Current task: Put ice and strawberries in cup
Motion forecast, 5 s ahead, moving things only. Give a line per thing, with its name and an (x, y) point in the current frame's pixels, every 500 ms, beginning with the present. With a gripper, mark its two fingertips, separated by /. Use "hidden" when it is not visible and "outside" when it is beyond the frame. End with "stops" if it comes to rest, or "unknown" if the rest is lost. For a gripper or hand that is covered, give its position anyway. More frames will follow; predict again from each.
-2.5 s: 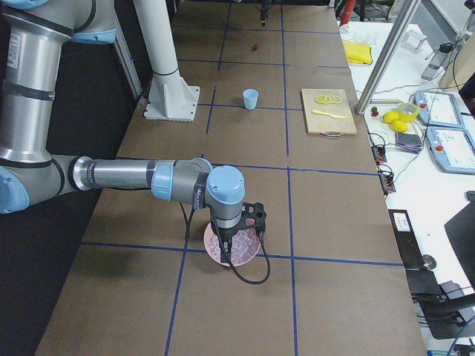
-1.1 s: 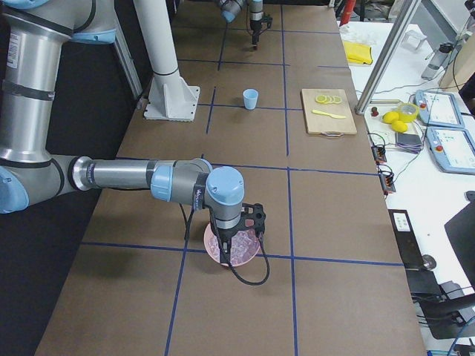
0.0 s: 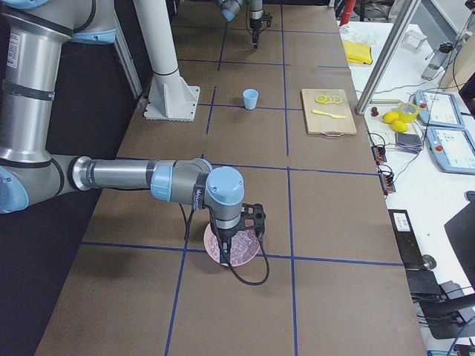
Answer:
red strawberry: (255, 46) (254, 45) (252, 54) (250, 63) (250, 71) (251, 80) (252, 87) hidden hidden hidden hidden
right gripper: (255, 48)/(255, 46) (254, 47)/(254, 45) (252, 56)/(252, 54) (250, 65)/(250, 62) (250, 73)/(251, 71) (251, 81)/(252, 79) (253, 85)/(254, 82) (258, 58)/(259, 56) (264, 32)/(264, 29) outside outside

